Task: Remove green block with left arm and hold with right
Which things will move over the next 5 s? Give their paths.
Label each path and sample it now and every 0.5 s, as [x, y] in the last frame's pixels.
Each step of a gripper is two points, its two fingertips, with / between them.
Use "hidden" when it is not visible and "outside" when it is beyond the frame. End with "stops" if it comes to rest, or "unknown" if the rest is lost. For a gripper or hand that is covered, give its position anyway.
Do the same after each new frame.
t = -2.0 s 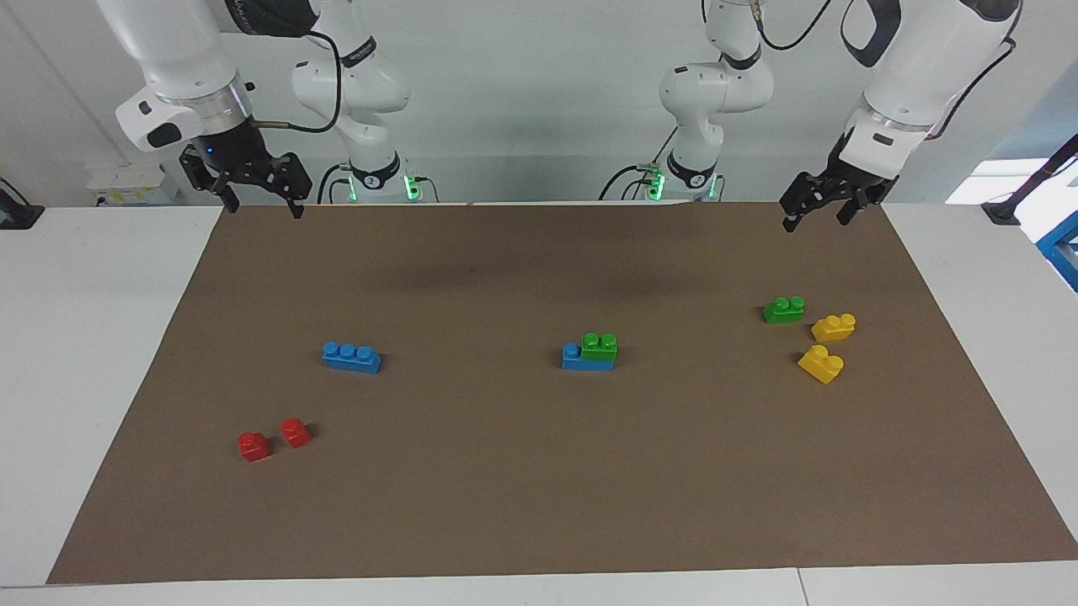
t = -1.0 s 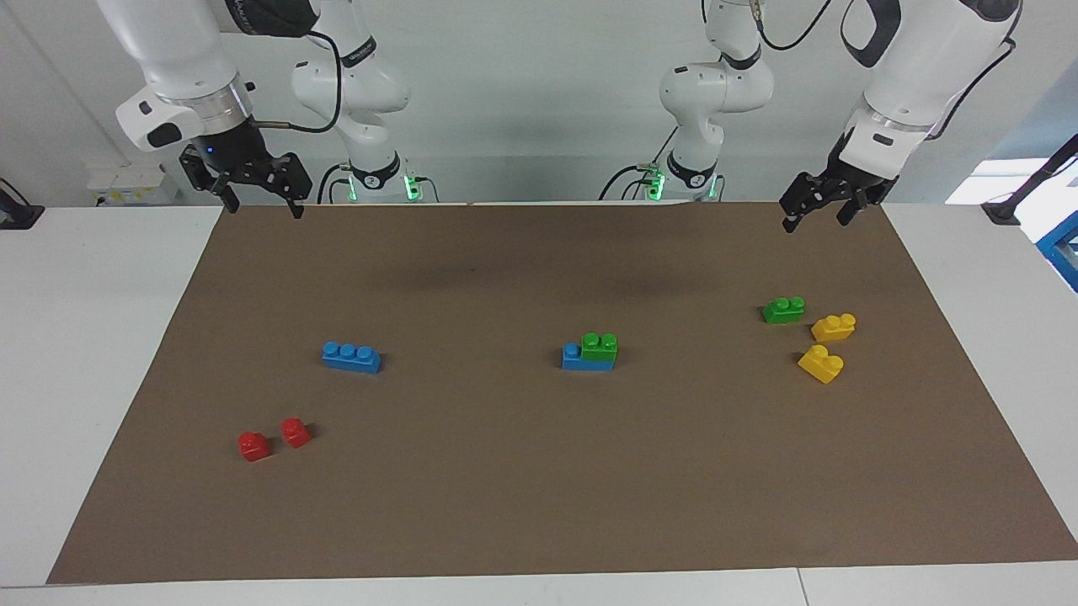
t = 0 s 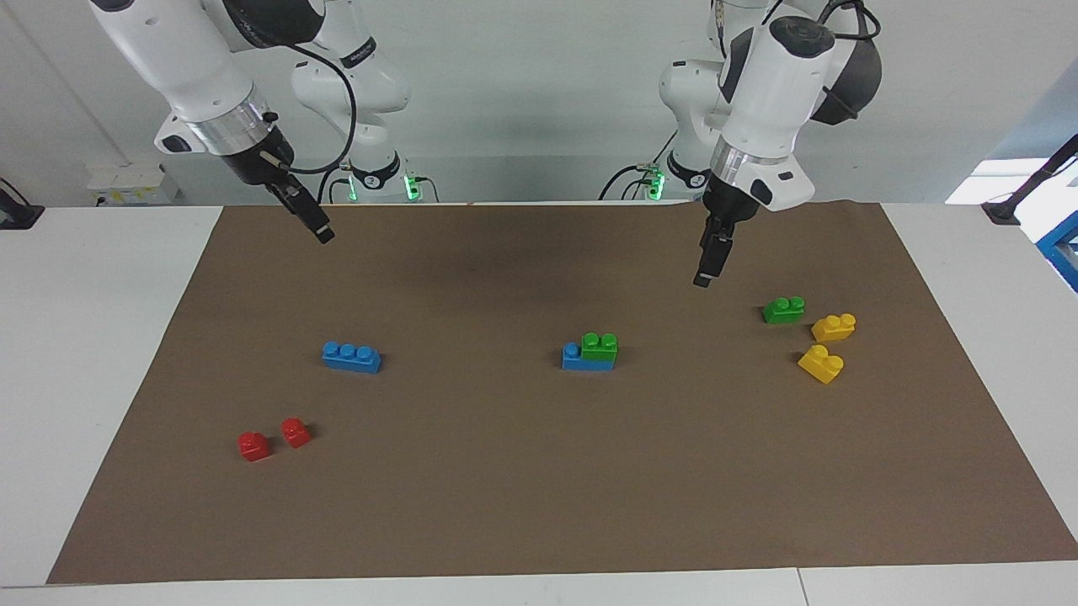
robot's left gripper: [703, 285]/[706, 249] [655, 321]/[654, 282] [633, 343]/[630, 303] [621, 359]/[615, 319] [618, 368]/[610, 328] stops
robot's right gripper: [301, 211]/[328, 239] [397, 241]/[399, 282] [462, 277]/[460, 322] [501, 296]/[496, 340] [536, 316]/[530, 356] [544, 327]/[538, 366] [561, 329]/[555, 366] [567, 338]/[561, 376] [570, 347]/[565, 381] [577, 348]/[572, 381] [582, 358]/[580, 372]

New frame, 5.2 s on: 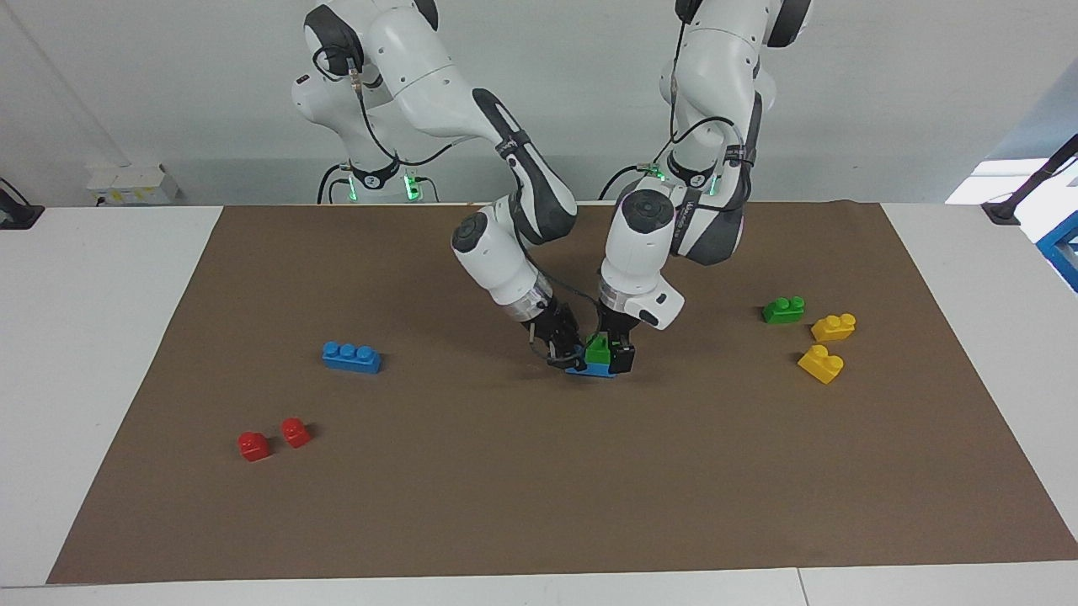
green block: [600, 350] [600, 350] [601, 349] [613, 339] [661, 302] [757, 293] [779, 300] [781, 320] [774, 350] [764, 361] [762, 363]
long blue block: [591, 364] [591, 364] [591, 364] [595, 364] [591, 365] [577, 368] [518, 358] [451, 354] [397, 362] [381, 383] [375, 397]
robot's left gripper: [615, 373]/[605, 334] [615, 372]/[607, 339] [612, 365]/[608, 350] [624, 353]/[620, 338] [664, 314]/[661, 299] [771, 311]/[772, 296] [796, 312]/[805, 300] [786, 336]/[795, 325] [784, 368]/[789, 356] [771, 378]/[776, 366] [771, 380]/[775, 365]
robot's right gripper: [584, 356]/[583, 370] [585, 356]/[584, 369] [584, 357]/[583, 371] [587, 358]/[586, 371] [586, 360]/[585, 373] [570, 364]/[570, 378] [509, 350]/[509, 366] [437, 350]/[437, 367] [378, 355]/[378, 372] [372, 376]/[371, 393] [362, 391]/[360, 408]

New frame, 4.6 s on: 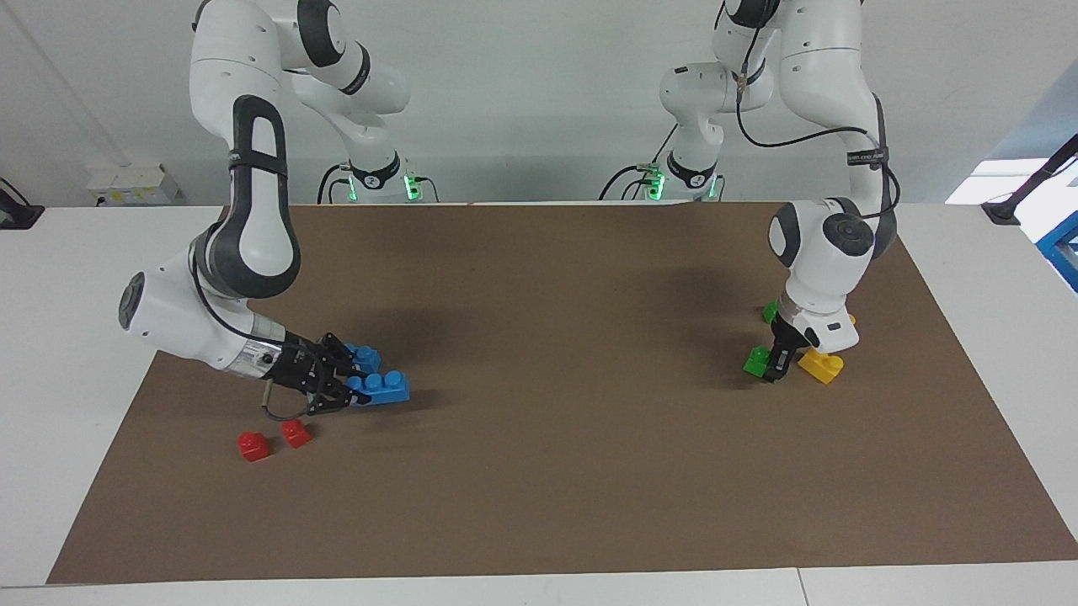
long blue block: [379, 389] [373, 400] [372, 408] stops
robot's left gripper: [771, 379]/[774, 366] [770, 383]/[775, 362] [778, 388]/[785, 354] [797, 357]/[821, 327] [803, 294]/[846, 277] [797, 236]/[847, 224] [795, 233]/[847, 224] [801, 241]/[851, 232] stops
robot's right gripper: [370, 383]/[368, 400] [361, 394]/[360, 410] [364, 403]/[362, 419] [366, 406]/[365, 422] [366, 405]/[365, 422] [365, 391]/[362, 430] [360, 371]/[358, 411] [336, 342]/[336, 381] [308, 302]/[314, 337] [291, 247]/[321, 266] [263, 215]/[316, 218]

